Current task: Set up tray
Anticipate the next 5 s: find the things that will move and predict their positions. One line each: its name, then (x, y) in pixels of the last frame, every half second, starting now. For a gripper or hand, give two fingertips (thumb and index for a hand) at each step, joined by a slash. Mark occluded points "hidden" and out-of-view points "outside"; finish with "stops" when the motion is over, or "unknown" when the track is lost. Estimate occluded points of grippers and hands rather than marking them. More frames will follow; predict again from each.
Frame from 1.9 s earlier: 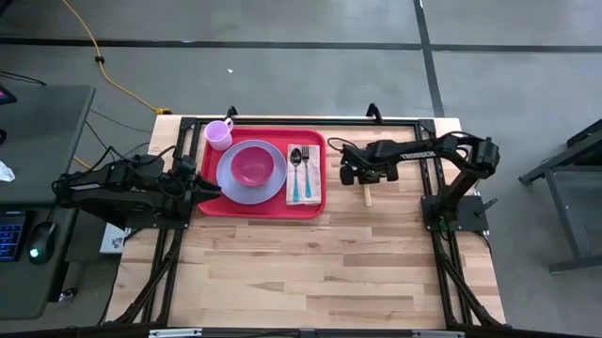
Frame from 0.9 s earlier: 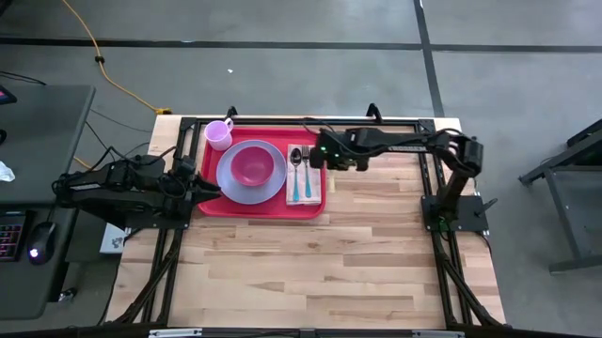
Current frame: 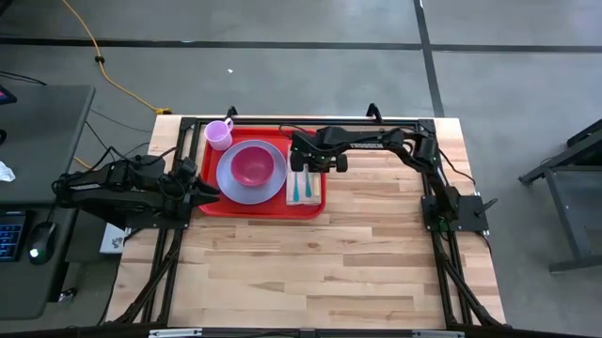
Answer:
robot's left gripper: (220, 192)/(219, 200) (220, 194)/(219, 201) (220, 194)/(219, 201) (220, 194)/(219, 202) (220, 194)/(219, 202) (220, 194)/(219, 202) (219, 196)/(218, 203) (219, 197)/(218, 202) (219, 199)/(216, 205) (211, 207)/(204, 216) (200, 203)/(192, 212)
robot's right gripper: (314, 171)/(315, 171) (311, 172)/(312, 172) (310, 175)/(312, 175) (309, 175)/(313, 175) (308, 175)/(313, 175) (307, 163)/(312, 163) (315, 129)/(320, 129) (332, 117)/(337, 114) (342, 124)/(347, 121) (346, 130)/(351, 125) (348, 140)/(352, 136)

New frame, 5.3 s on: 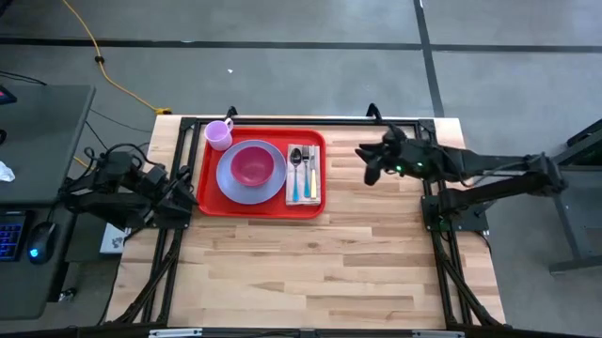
robot's left gripper: (199, 204)/(191, 214) (211, 208)/(204, 218) (221, 212)/(215, 221) (227, 217)/(220, 226) (224, 219)/(216, 228) (223, 220)/(214, 229) (220, 223)/(211, 233) (231, 217)/(225, 227) stops
robot's right gripper: (354, 150)/(357, 146) (366, 161)/(369, 158) (368, 167)/(370, 164) (365, 176)/(366, 173) (368, 179)/(368, 176) (373, 180)/(373, 177) (377, 183)/(377, 179) stops

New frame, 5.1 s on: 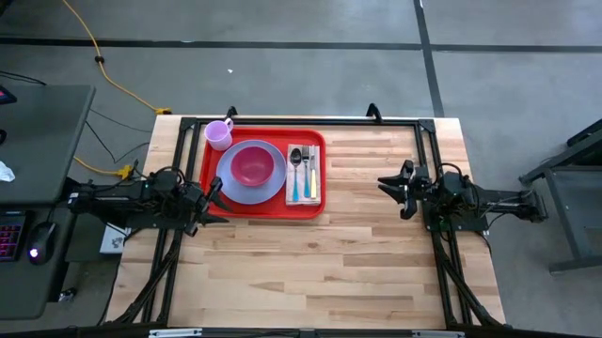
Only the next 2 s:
human hand: outside outside (1, 265)/(12, 259) (10, 258)/(24, 246) (20, 251)/(35, 232)

